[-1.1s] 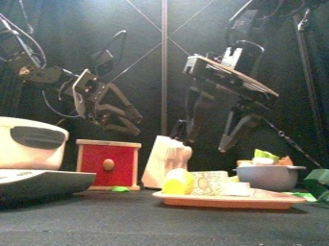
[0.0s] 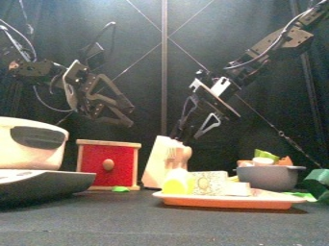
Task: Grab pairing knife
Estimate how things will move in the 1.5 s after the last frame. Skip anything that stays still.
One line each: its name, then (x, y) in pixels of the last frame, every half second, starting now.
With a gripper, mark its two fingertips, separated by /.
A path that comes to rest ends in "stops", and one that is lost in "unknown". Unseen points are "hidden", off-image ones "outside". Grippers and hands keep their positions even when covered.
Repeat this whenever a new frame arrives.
black-handled paring knife: (179, 152) (179, 152) (178, 149) (186, 125)
robot's left gripper: (130, 118)/(132, 105) (128, 121)/(130, 109) (126, 123)/(129, 112) (126, 123)/(129, 112)
robot's right gripper: (180, 120)/(196, 132) (185, 126)/(193, 131) (185, 119)/(190, 123) (194, 99)/(199, 104)

